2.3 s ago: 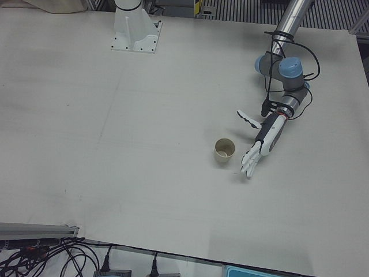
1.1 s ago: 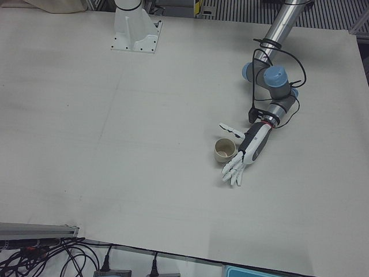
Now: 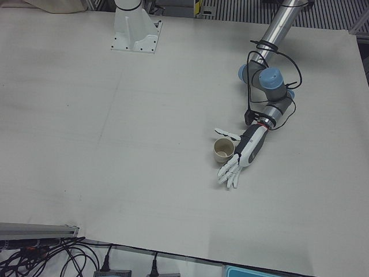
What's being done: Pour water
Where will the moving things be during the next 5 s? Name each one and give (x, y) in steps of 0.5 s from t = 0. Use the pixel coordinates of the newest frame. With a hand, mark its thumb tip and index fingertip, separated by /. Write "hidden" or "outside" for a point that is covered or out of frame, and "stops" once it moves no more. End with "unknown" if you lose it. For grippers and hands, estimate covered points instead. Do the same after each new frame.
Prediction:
beige cup: (224, 150) (221, 150) (218, 150) (214, 148) (209, 144) (204, 141) (200, 138) (198, 136) stops
right robot hand: (215, 129)/(219, 176) (211, 133)/(214, 169) (206, 136)/(209, 162) (202, 137)/(204, 155) (197, 135)/(198, 152) (192, 133)/(194, 149) (188, 130)/(189, 146) (186, 128)/(187, 145) stops

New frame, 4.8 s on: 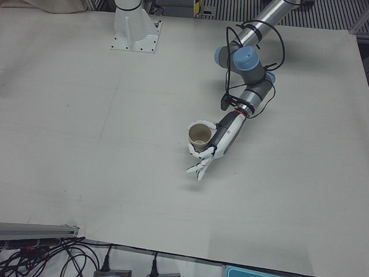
beige cup: (200, 136) (194, 133) (153, 120) (116, 109) (84, 99) (67, 92) (62, 89) (127, 113) (191, 136) (220, 142) (244, 144)
white cup: hidden hidden hidden hidden (15, 69) (10, 61) (2, 49) hidden hidden hidden hidden
right robot hand: (187, 128)/(189, 144) (182, 124)/(182, 141) (145, 111)/(141, 126) (111, 99)/(103, 114) (80, 89)/(71, 103) (63, 82)/(52, 95) (60, 79)/(47, 92) (121, 102)/(113, 117) (182, 125)/(178, 142) (210, 132)/(209, 148) (233, 136)/(233, 151)
left robot hand: outside outside outside outside (12, 54)/(23, 83) (7, 46)/(17, 75) (1, 33)/(7, 63) outside outside outside outside

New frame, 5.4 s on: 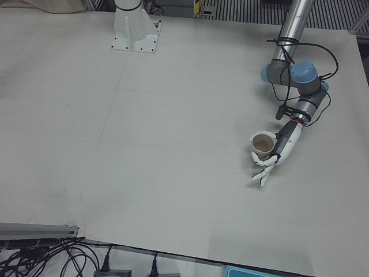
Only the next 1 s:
beige cup: (262, 146) (265, 150) (266, 153)
right robot hand: (250, 140)/(253, 153) (255, 137)/(256, 163) (258, 136)/(257, 168)

